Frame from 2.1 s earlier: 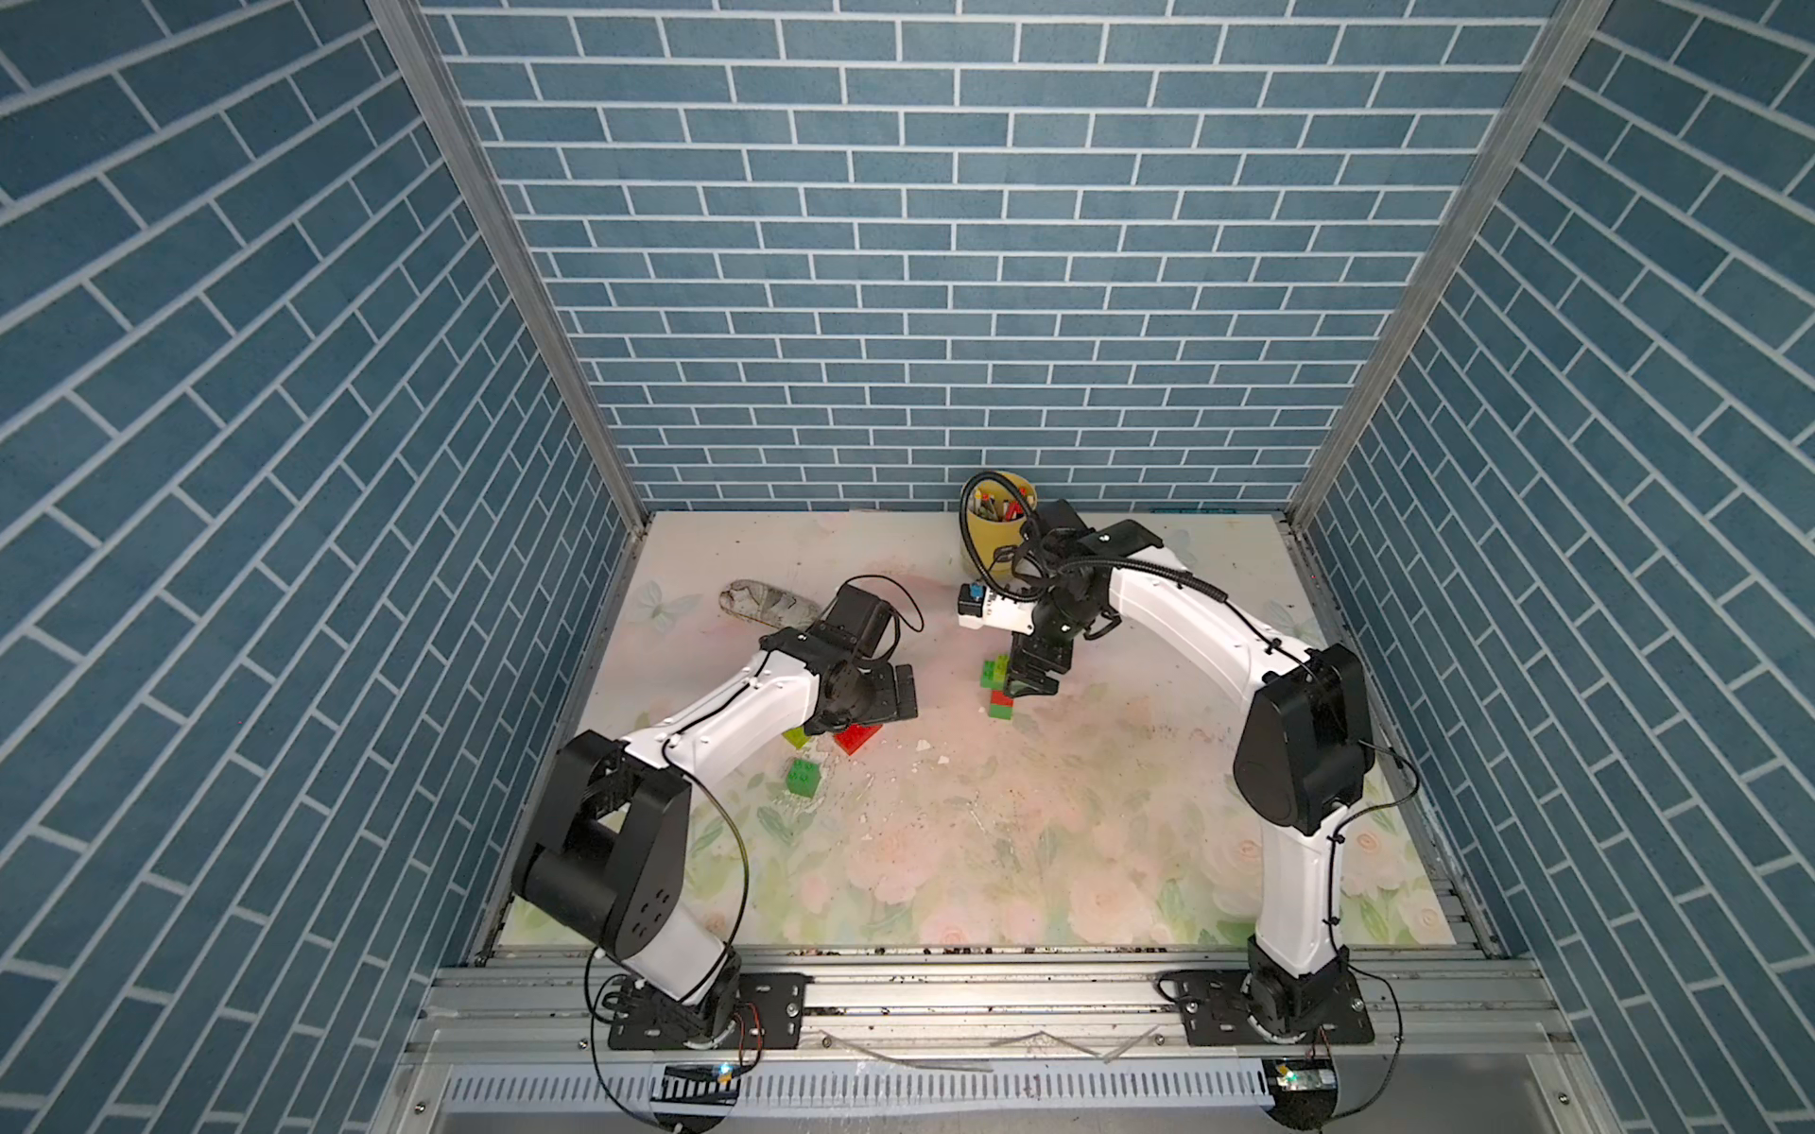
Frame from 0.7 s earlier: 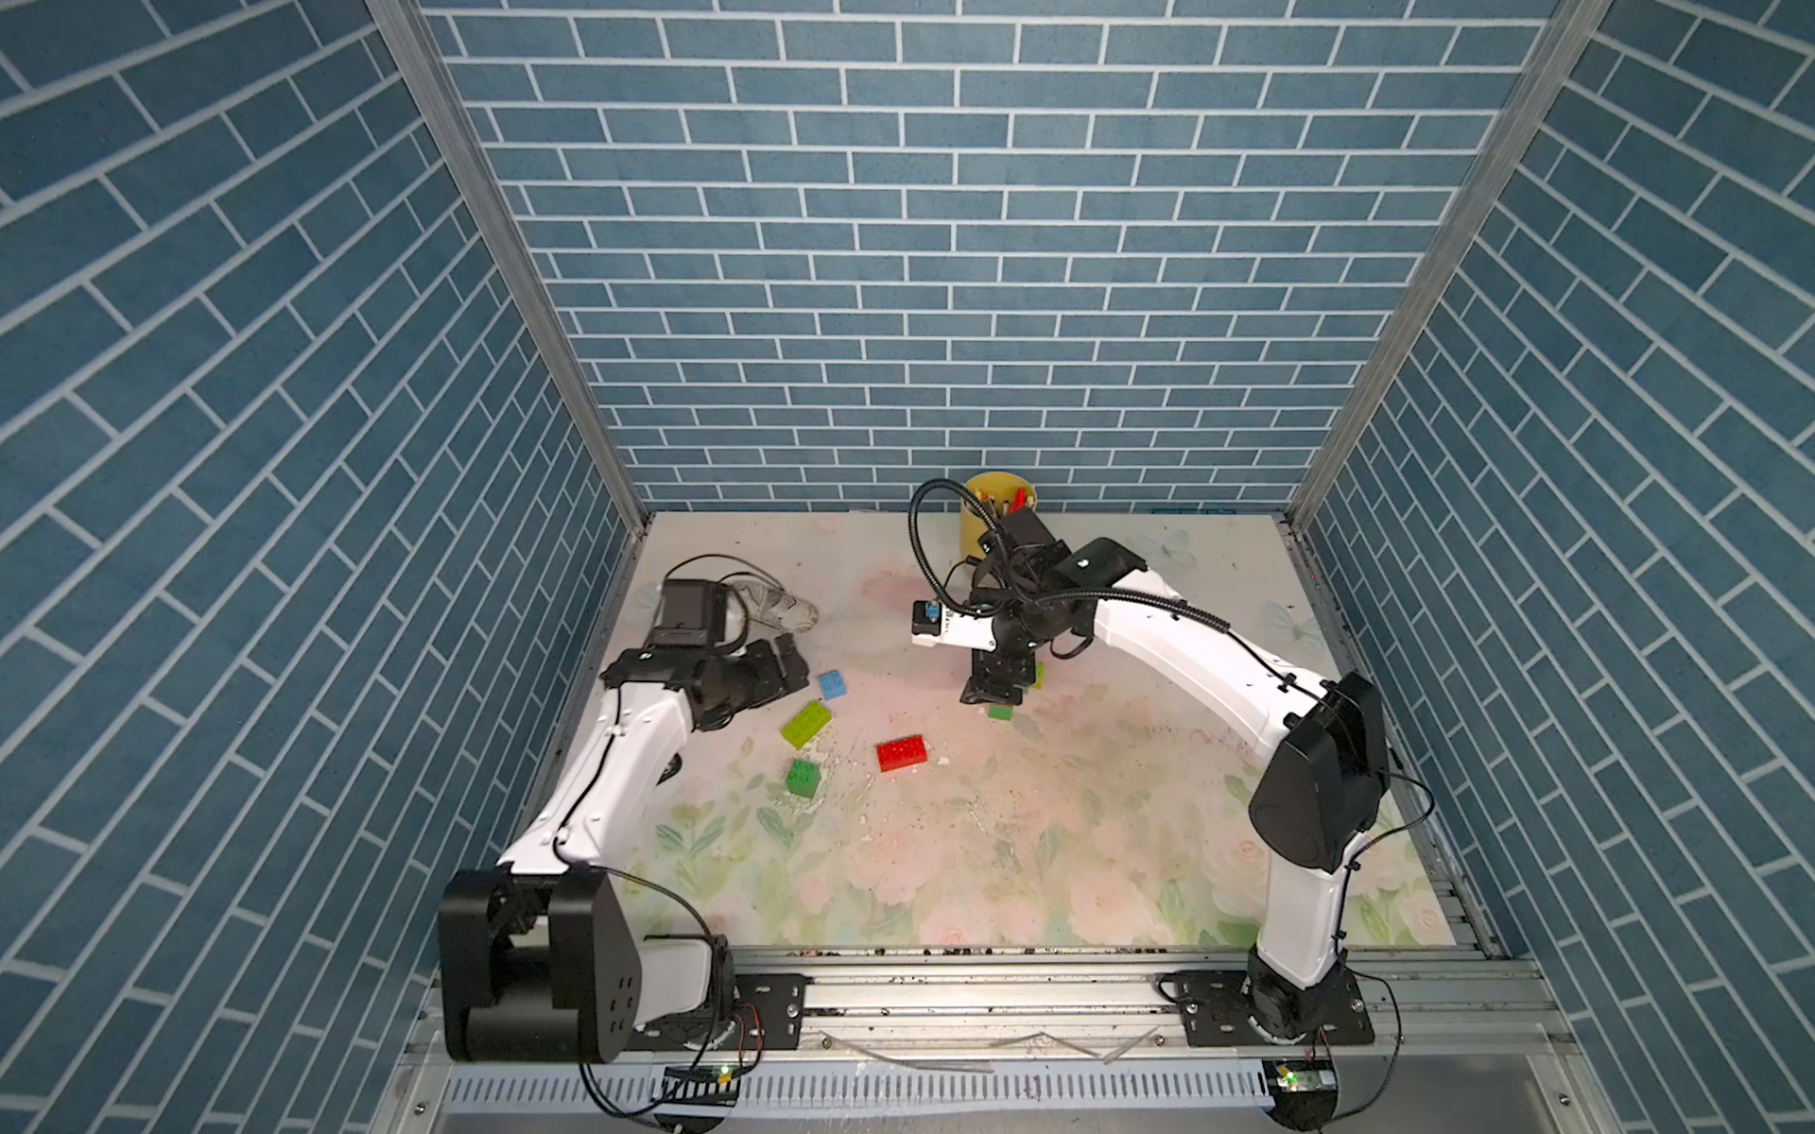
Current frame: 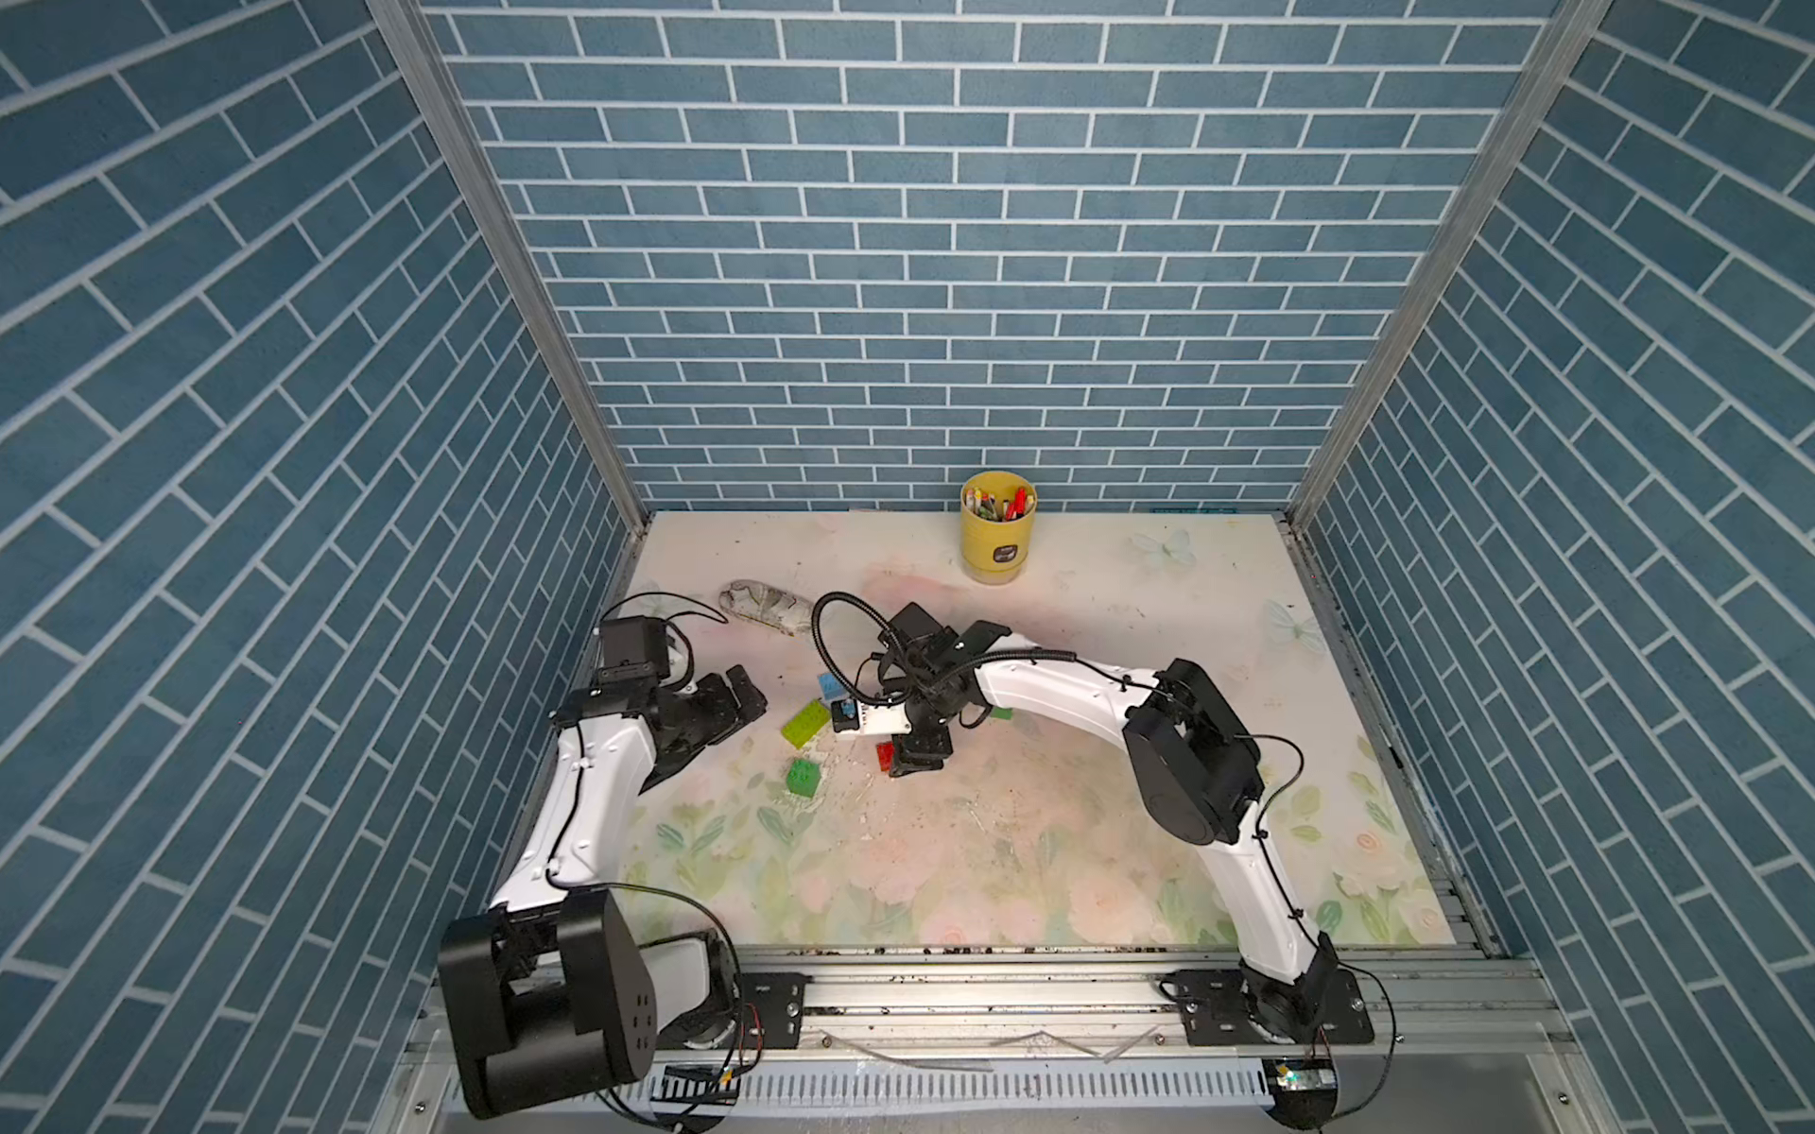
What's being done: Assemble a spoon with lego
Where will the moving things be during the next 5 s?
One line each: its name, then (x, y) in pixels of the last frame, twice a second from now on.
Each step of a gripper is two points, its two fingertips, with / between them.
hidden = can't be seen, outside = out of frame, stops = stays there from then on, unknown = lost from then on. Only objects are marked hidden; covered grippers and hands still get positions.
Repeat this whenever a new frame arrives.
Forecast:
long red lego brick: (902, 751) (902, 751) (902, 751) (902, 751) (903, 746) (916, 705) (982, 677) (1033, 656) stops
robot's left gripper: (704, 742)/(764, 701) (708, 745)/(767, 704) (709, 744)/(767, 703) (710, 746)/(768, 705) (711, 747)/(769, 706) (721, 739)/(778, 699) (828, 711)/(887, 687) (876, 701)/(931, 680) stops
robot's right gripper: (894, 773)/(887, 728) (892, 767)/(888, 740) (892, 764)/(888, 742) (894, 770)/(890, 744) (892, 765)/(889, 745) (901, 697)/(901, 675) (1013, 646)/(1018, 625) (1021, 662)/(1026, 642) stops

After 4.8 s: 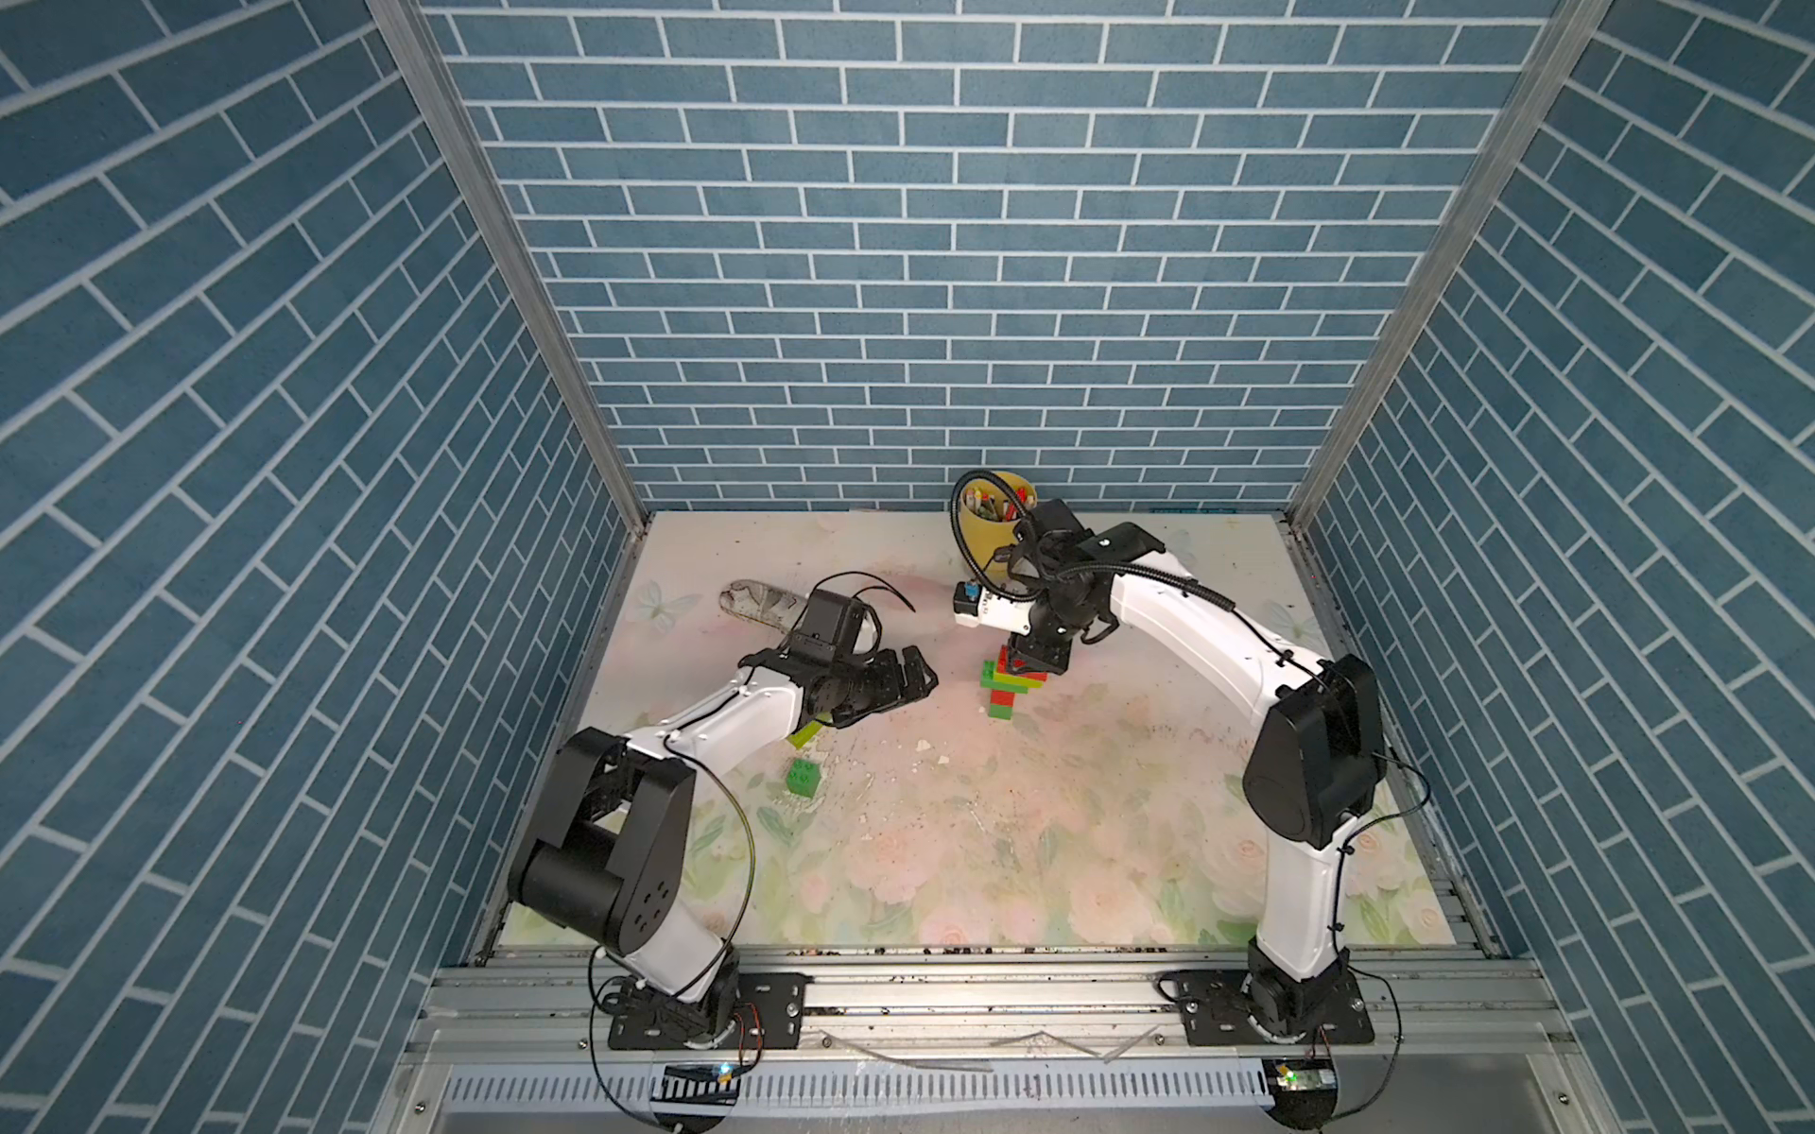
square green lego brick: (803, 777) (803, 777) (803, 777) (803, 777) (803, 777) (803, 777) (803, 777) (803, 777) (803, 777) (805, 776) (844, 769)
robot's left gripper: (881, 702)/(936, 681) (880, 702)/(936, 681) (877, 704)/(933, 683) (874, 702)/(931, 682) (871, 704)/(929, 684) (870, 706)/(928, 686) (868, 706)/(927, 686) (856, 712)/(917, 694) (769, 725)/(844, 722) (775, 758)/(833, 764) (808, 773)/(832, 776)
robot's right gripper: (1013, 668)/(1016, 649) (1011, 668)/(1015, 649) (1009, 669)/(1013, 650) (1007, 671)/(1011, 653) (1007, 670)/(1012, 650) (1014, 692)/(1023, 658) (1028, 688)/(1038, 648) (1031, 701)/(1045, 643) (1048, 697)/(1065, 631) (1092, 676)/(1120, 611) (1098, 670)/(1128, 607)

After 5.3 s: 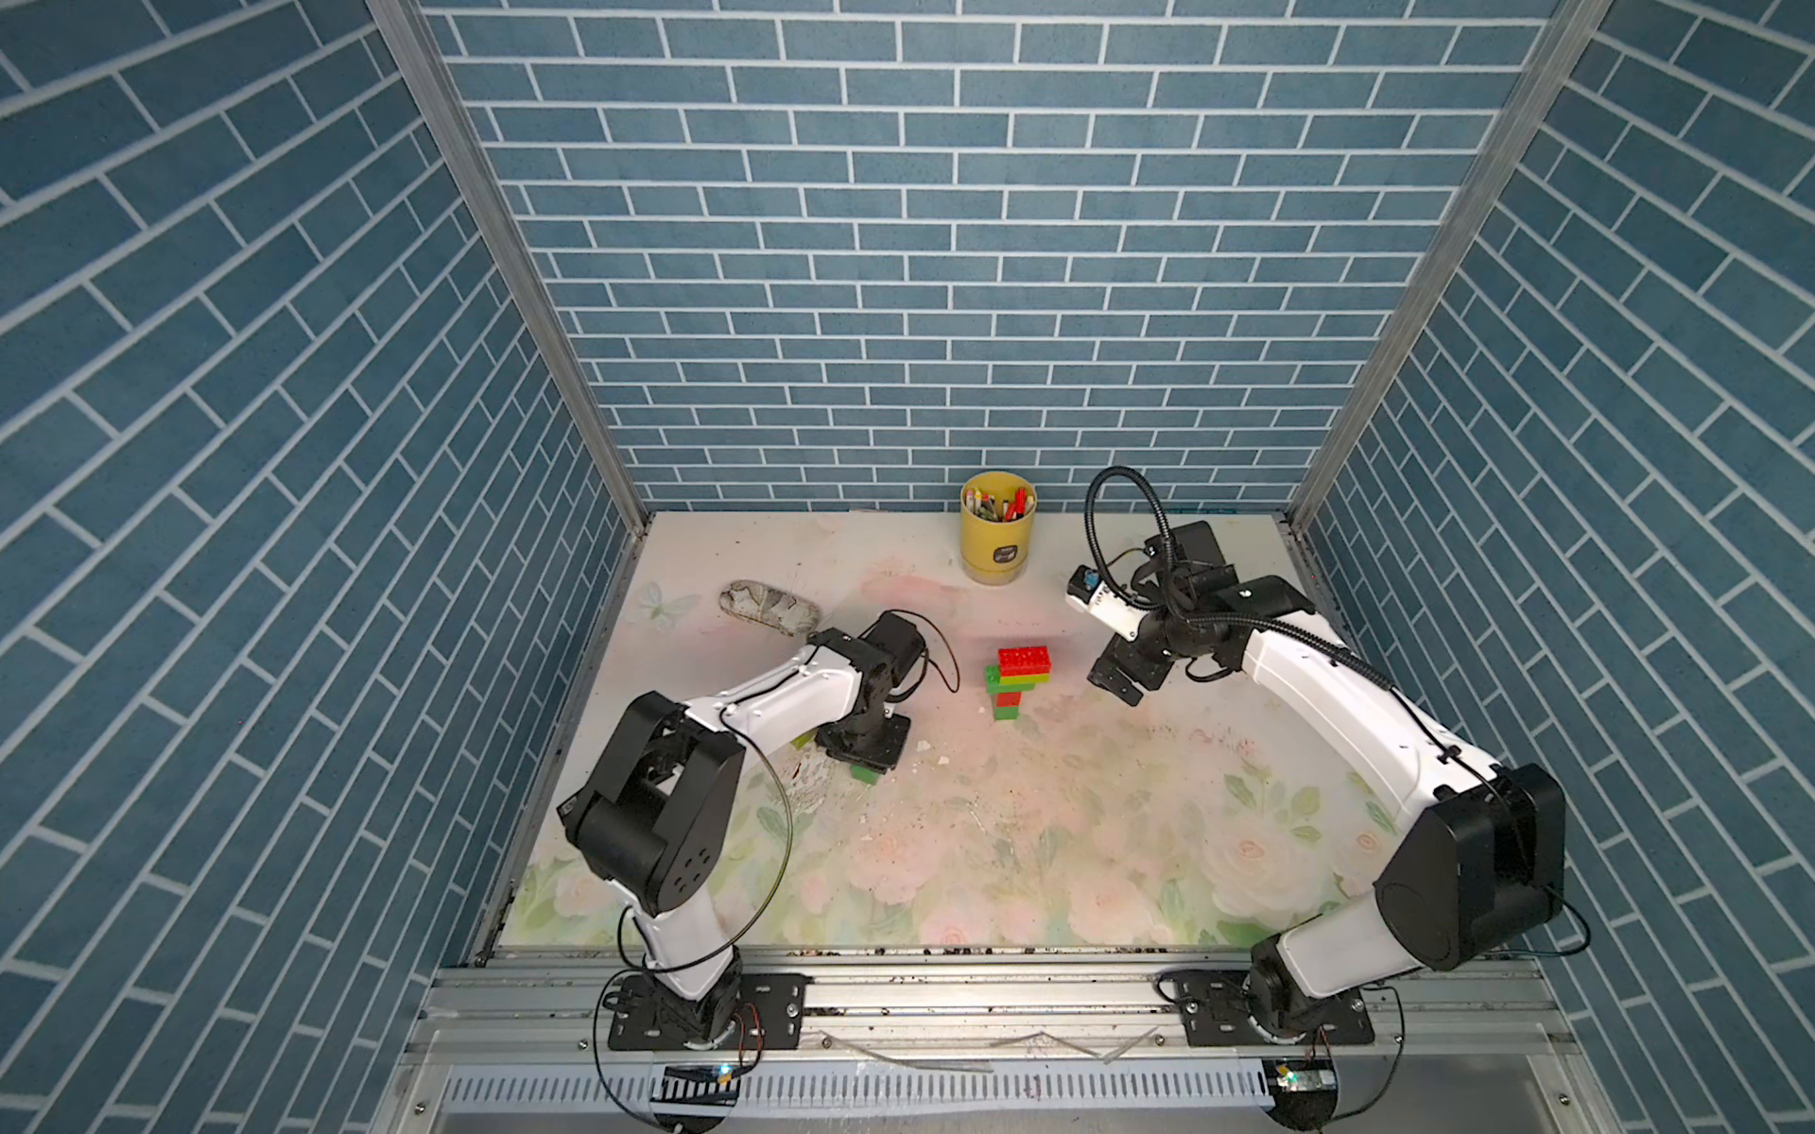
robot's left gripper: (857, 759)/(880, 766) (879, 742)/(915, 761) (890, 746)/(917, 759) (892, 747)/(918, 759) (892, 746)/(912, 758) (952, 647)/(965, 667) (980, 652)/(988, 672) stops
robot's right gripper: (1094, 677)/(1130, 620) (1105, 673)/(1148, 621) (1105, 671)/(1148, 620) (1103, 671)/(1146, 621) (1106, 649)/(1158, 615) (1109, 619)/(1148, 648) (1079, 623)/(1103, 661) (1038, 628)/(1058, 664) (1021, 636)/(1039, 671) (1016, 645)/(1033, 680) (1015, 651)/(1032, 687)

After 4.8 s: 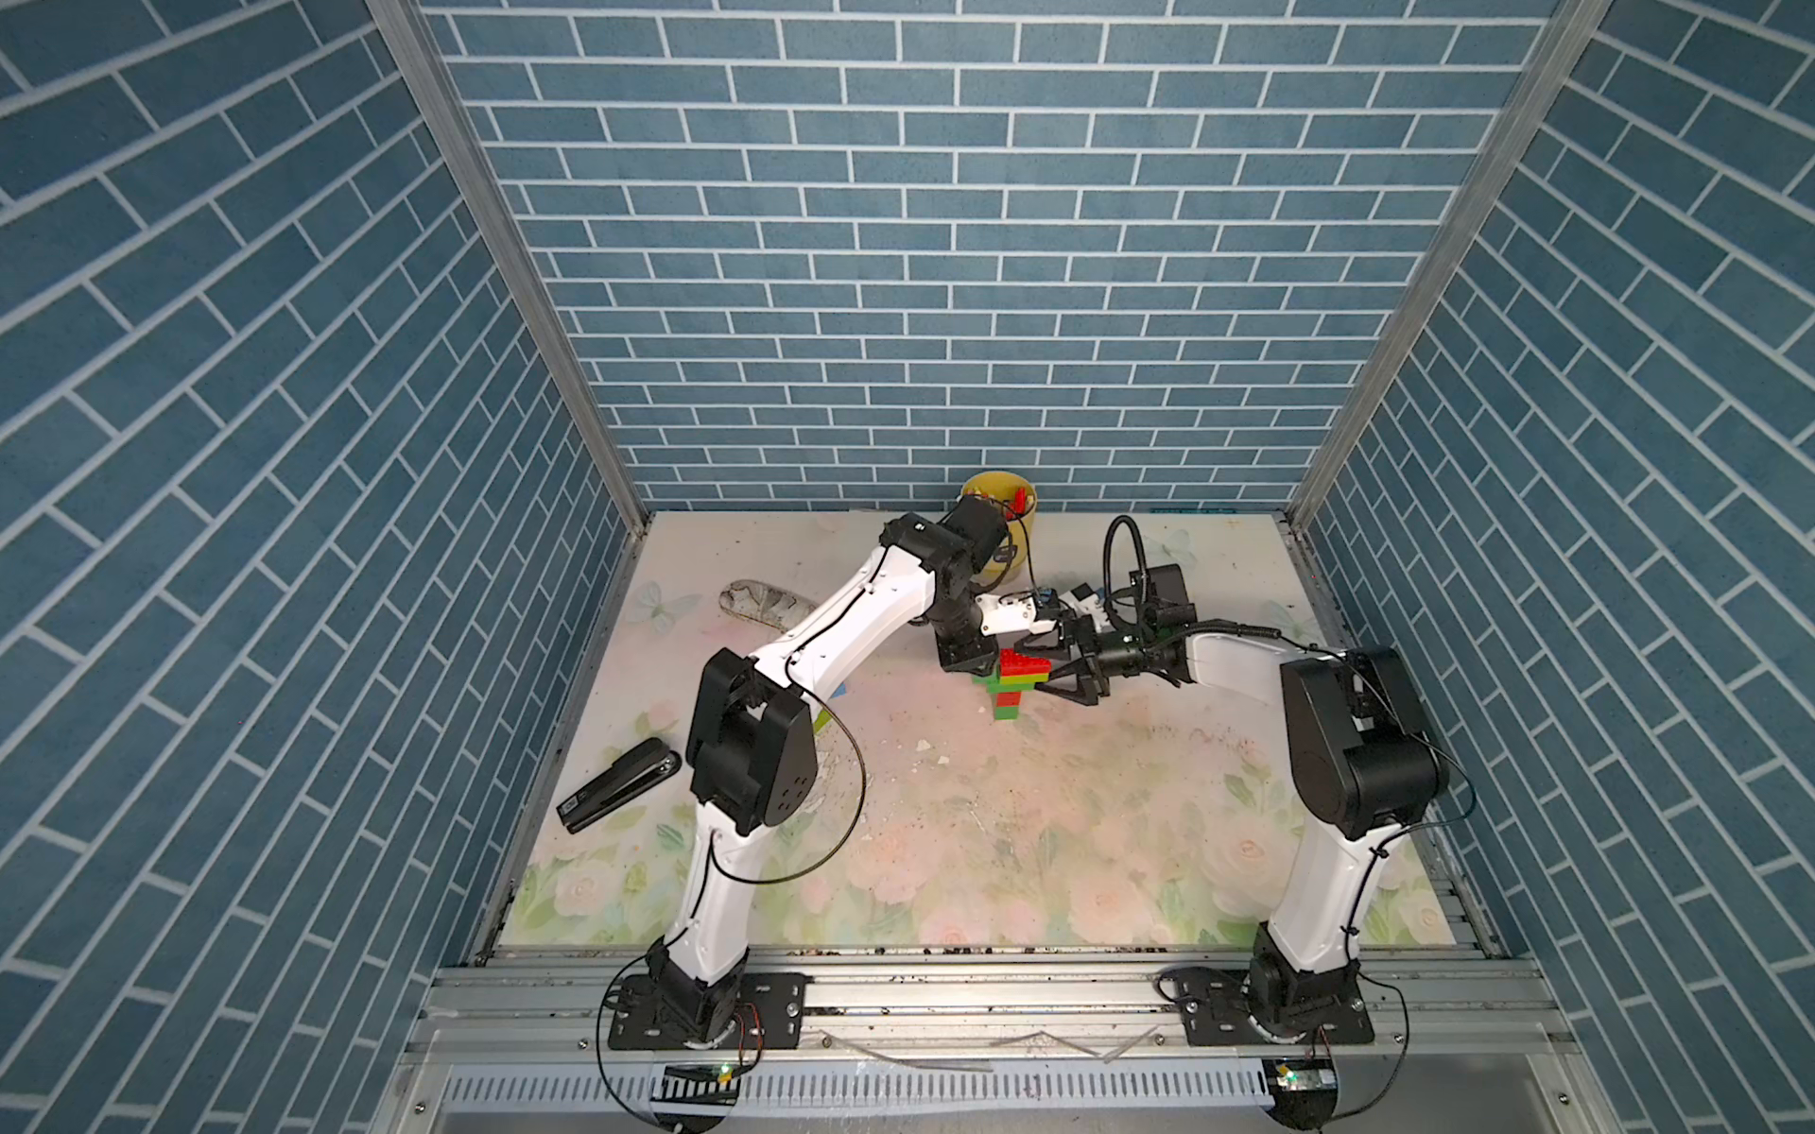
robot's right gripper: (1015, 648)/(1032, 684) (1015, 652)/(1031, 687) (1014, 652)/(1030, 687) (1013, 653)/(1030, 687) (1013, 654)/(1029, 688) (1014, 655)/(1030, 688) (1014, 656)/(1030, 690) (1014, 656)/(1031, 693) (1017, 654)/(1034, 692) (1022, 648)/(1041, 687) (1058, 630)/(1080, 667)

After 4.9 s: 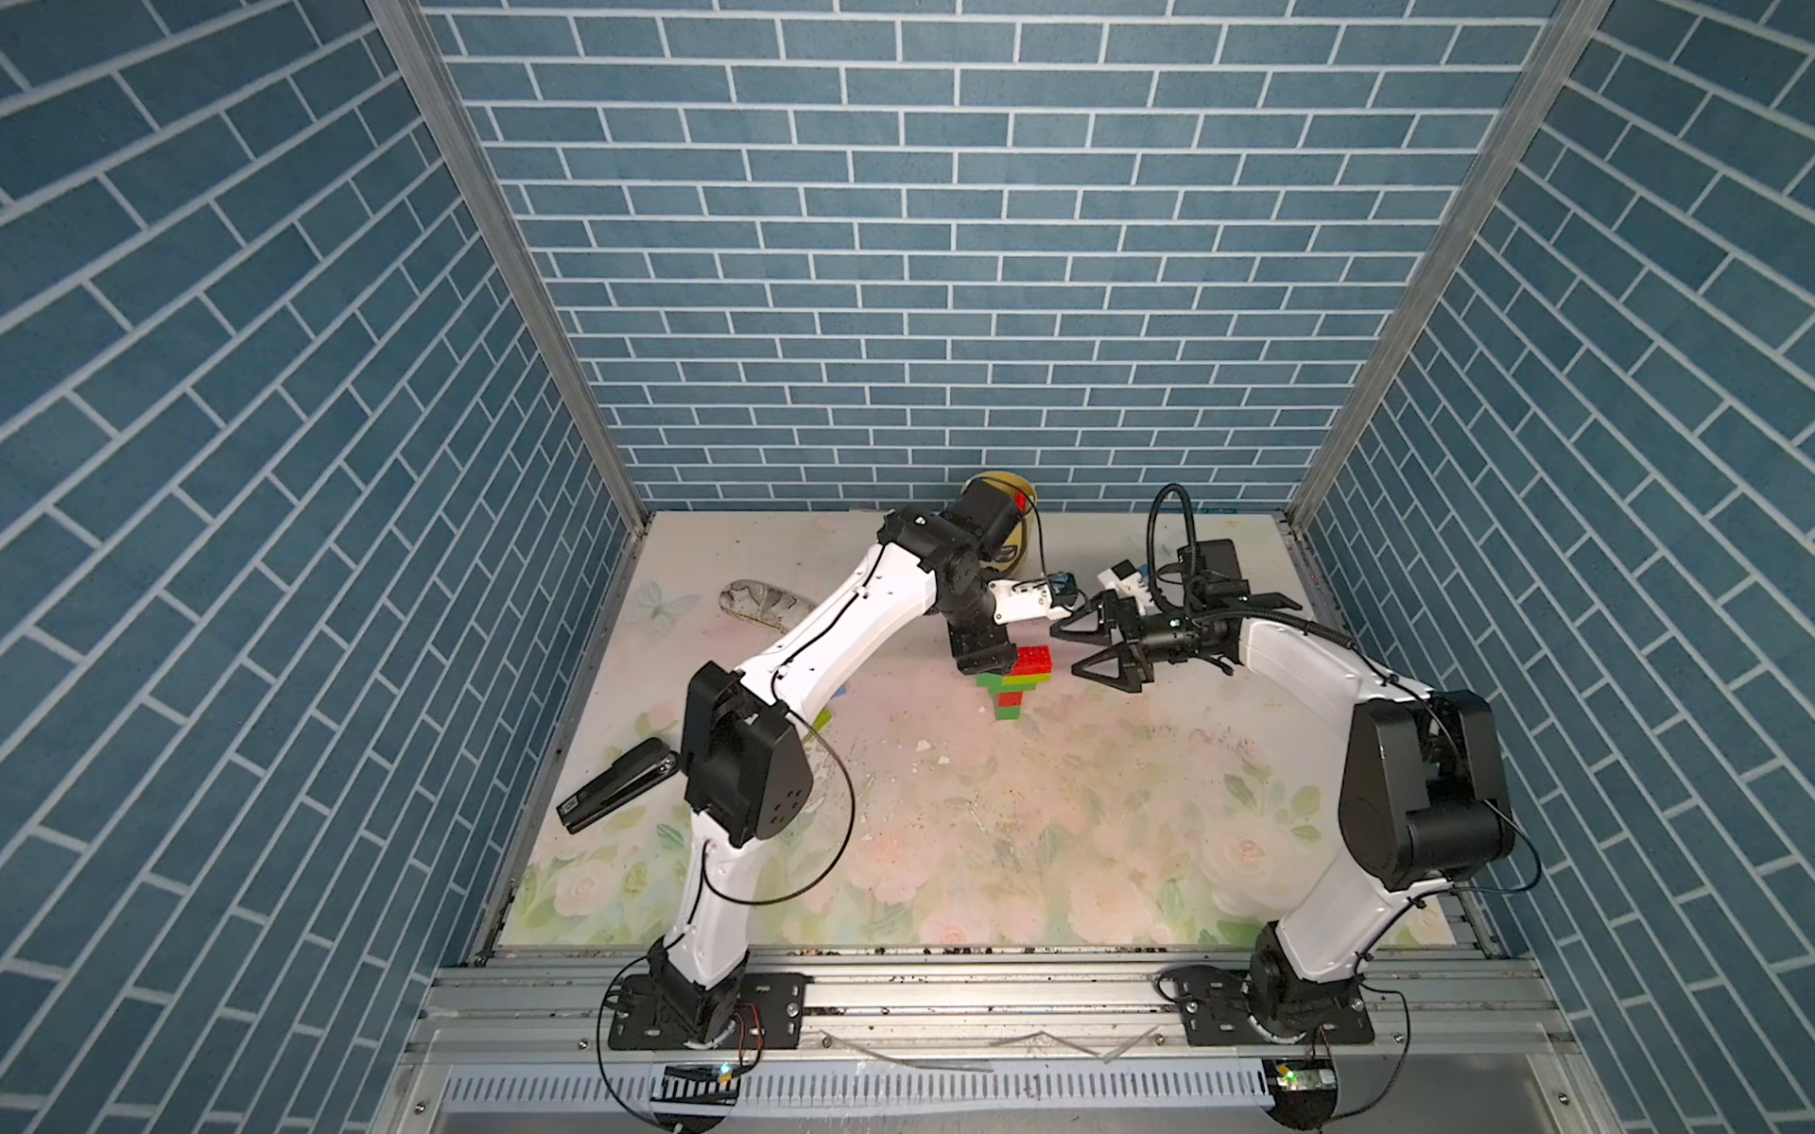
long lime lego brick: (805, 723) (805, 723) (805, 723) (805, 723) (805, 723) (805, 723) hidden hidden hidden (874, 771) (874, 771)
robot's left gripper: (998, 623)/(1007, 672) (839, 639)/(892, 664) (774, 705)/(835, 682) (784, 728)/(842, 699) (773, 738)/(830, 708) (772, 739)/(826, 710) (781, 746)/(823, 728) (850, 780)/(901, 782) (821, 738)/(887, 738) (710, 713)/(771, 686) (706, 730)/(764, 700)
robot's right gripper: (1053, 631)/(1073, 669) (1094, 591)/(1125, 621) (1098, 575)/(1130, 602) (1099, 574)/(1130, 602) (1098, 576)/(1128, 604) (1098, 576)/(1128, 604) (1098, 578)/(1128, 605) (1113, 596)/(1160, 607) (1068, 654)/(1115, 609) (906, 757)/(911, 695) (871, 775)/(872, 737)

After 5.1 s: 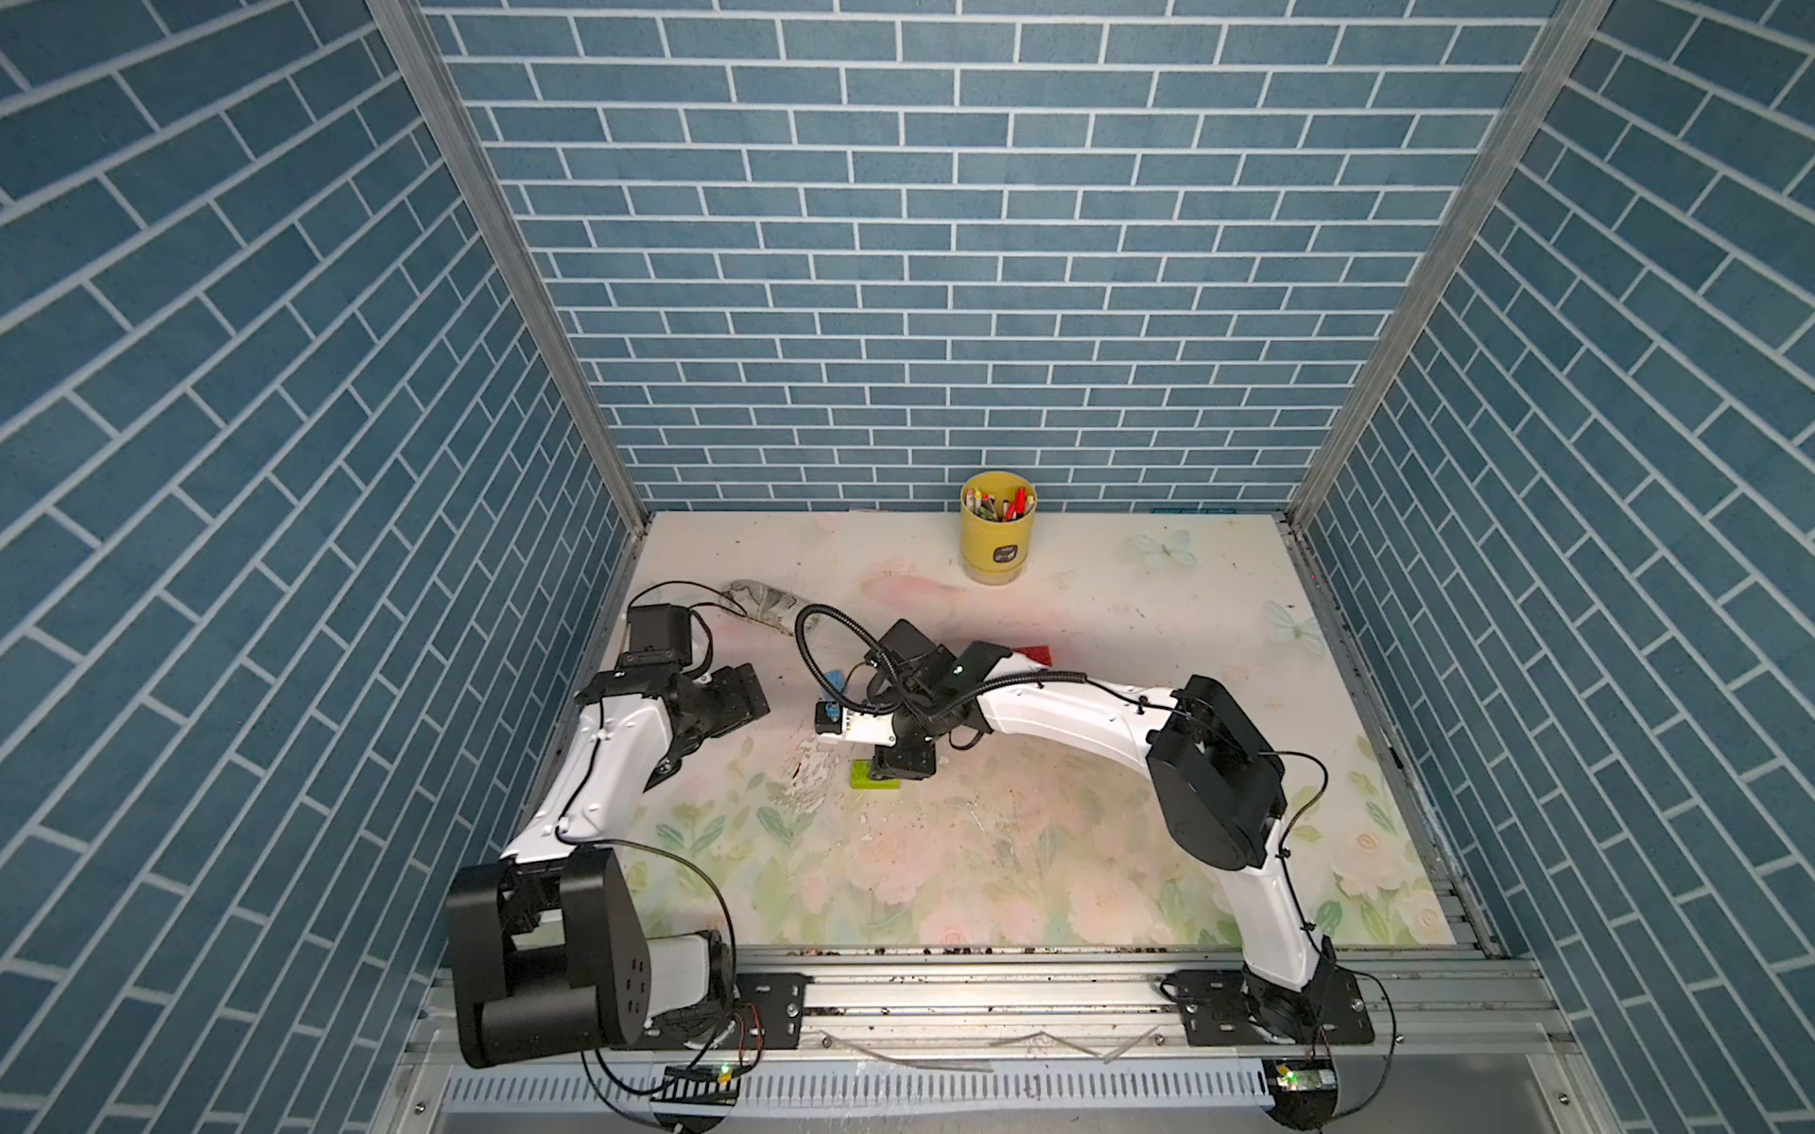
long lime lego brick: (874, 771) (874, 771) (874, 771) (879, 765) (995, 624) (1055, 615) (1055, 619) (1047, 630) (1021, 641) stops
robot's left gripper: (706, 729)/(764, 700) (706, 728)/(764, 700) (710, 727)/(765, 699) (714, 728)/(768, 700) (798, 721)/(851, 703) (922, 706)/(972, 694) stops
robot's right gripper: (872, 777)/(873, 742) (873, 785)/(874, 758) (871, 786)/(872, 763) (877, 774)/(878, 753) (993, 638)/(996, 614) (1053, 629)/(1058, 606) (1053, 630)/(1058, 607) (1045, 640)/(1049, 619) (1018, 647)/(1023, 627) stops

